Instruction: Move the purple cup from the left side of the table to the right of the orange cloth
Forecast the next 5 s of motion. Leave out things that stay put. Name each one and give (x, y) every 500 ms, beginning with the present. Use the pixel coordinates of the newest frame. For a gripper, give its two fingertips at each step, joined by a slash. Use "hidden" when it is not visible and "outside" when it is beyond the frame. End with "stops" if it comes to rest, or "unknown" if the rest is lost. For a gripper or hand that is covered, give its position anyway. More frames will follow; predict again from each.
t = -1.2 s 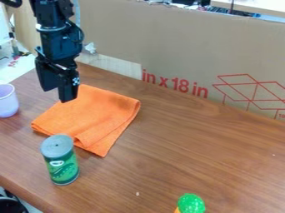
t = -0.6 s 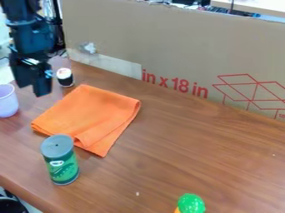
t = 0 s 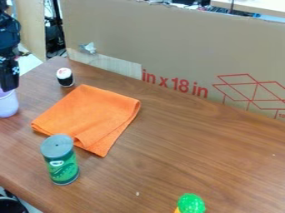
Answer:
purple cup: (4, 100) (5, 100) (5, 100) (5, 100) (5, 100) (71, 99) (136, 98) (165, 141) (159, 147) (151, 147) (151, 147)
black robot gripper: (10, 89)/(0, 82) (7, 96)/(0, 86) (8, 99)/(3, 91) (9, 102)/(5, 95) (11, 104)/(7, 99) (74, 105)/(71, 100) (138, 106)/(135, 100) (166, 154)/(165, 147) (161, 148)/(156, 137) (148, 127)/(138, 112) (88, 90)/(74, 78)

